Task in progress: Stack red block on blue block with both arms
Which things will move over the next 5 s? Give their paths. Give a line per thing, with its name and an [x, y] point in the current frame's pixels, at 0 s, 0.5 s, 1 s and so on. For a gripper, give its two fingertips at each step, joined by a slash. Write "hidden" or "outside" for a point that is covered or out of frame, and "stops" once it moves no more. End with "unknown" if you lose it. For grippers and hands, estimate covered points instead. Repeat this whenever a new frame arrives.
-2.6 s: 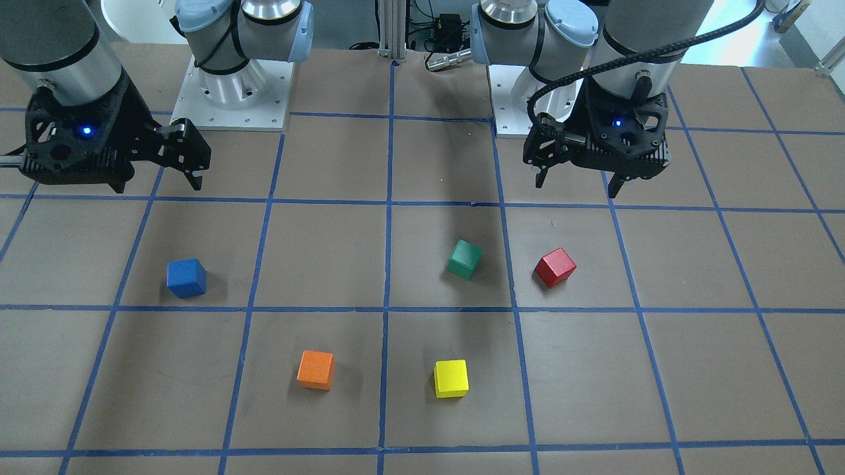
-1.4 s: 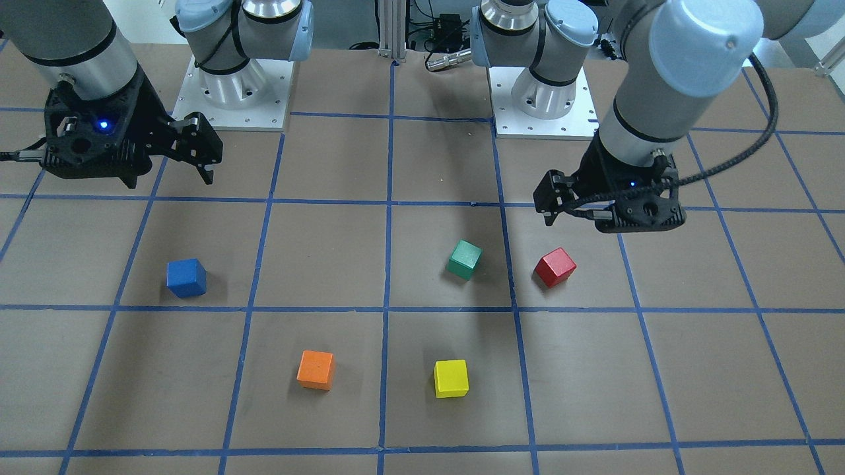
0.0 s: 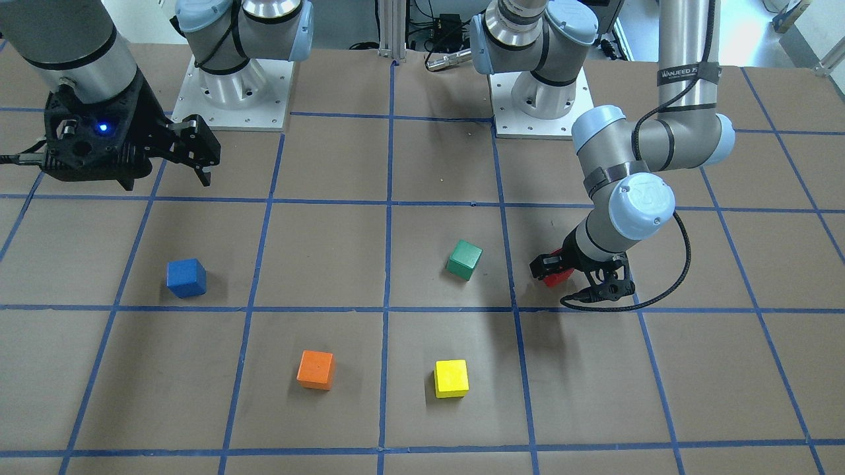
red block: [554, 267] [521, 271] [488, 275] [455, 280] [419, 295] [387, 309] stops
robot's left gripper: [579, 266]/[539, 275] [568, 273]/[543, 277] [558, 287]/[529, 289] [464, 287]/[434, 285] [407, 304]/[378, 302] [407, 308]/[373, 305] [476, 292]/[419, 286] [606, 213]/[538, 202] [610, 160]/[543, 150] [619, 179]/[551, 170] [622, 184]/[554, 176]
robot's right gripper: [207, 182]/[136, 186] [207, 182]/[137, 186] [207, 182]/[137, 186] [207, 183]/[136, 187] [207, 185]/[136, 189] [205, 189]/[135, 192] [206, 200]/[136, 203] [221, 229]/[154, 234] [280, 261]/[219, 272] [339, 270]/[284, 286] [381, 283]/[330, 300]

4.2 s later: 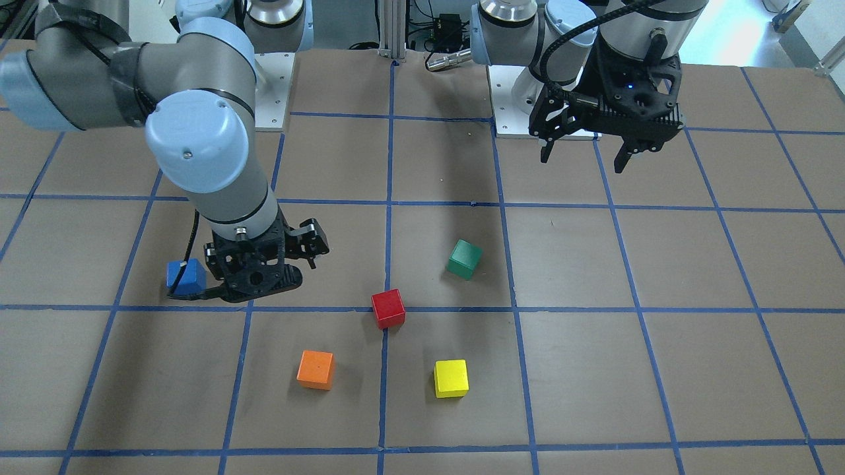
red block: [387, 309] [387, 309] [387, 309] [387, 309] [386, 308] [379, 307] [322, 298] [239, 284] [163, 270] stops
robot's left gripper: [613, 169]/[546, 160] [622, 183]/[553, 175] [622, 183]/[554, 175] [621, 183]/[553, 175] [618, 184]/[551, 176] [617, 187]/[549, 179] [614, 193]/[547, 185] stops
robot's right gripper: [309, 264]/[251, 278] [362, 278]/[309, 295] [396, 286]/[347, 303] [411, 291]/[365, 308] [412, 300]/[369, 316] [402, 306]/[375, 315] [348, 301]/[316, 308] [246, 278]/[211, 280] [184, 269]/[150, 272] stops

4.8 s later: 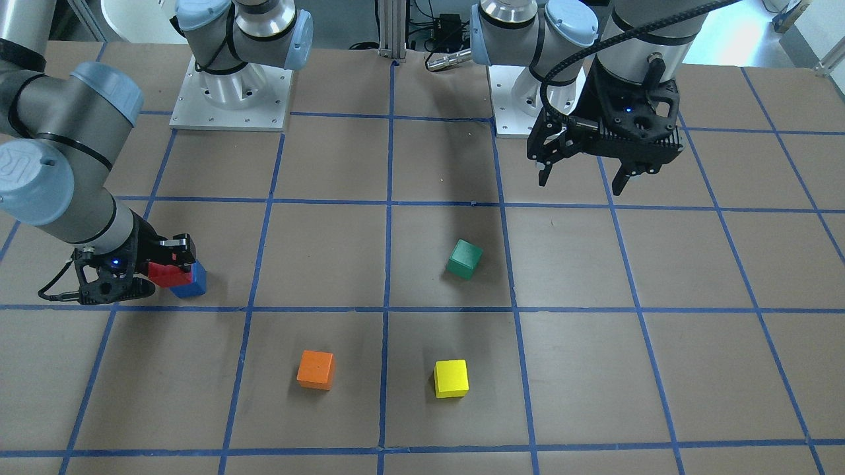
robot's right gripper: [188, 268]/[156, 273] [183, 268]/[153, 273] [188, 264]/[157, 269] [191, 262]/[160, 267] [197, 259]/[155, 267] [195, 261]/[144, 270] [181, 263]/[126, 272] [160, 241]/[97, 251] [185, 221]/[116, 228] [209, 204]/[140, 209] [225, 197]/[156, 203]

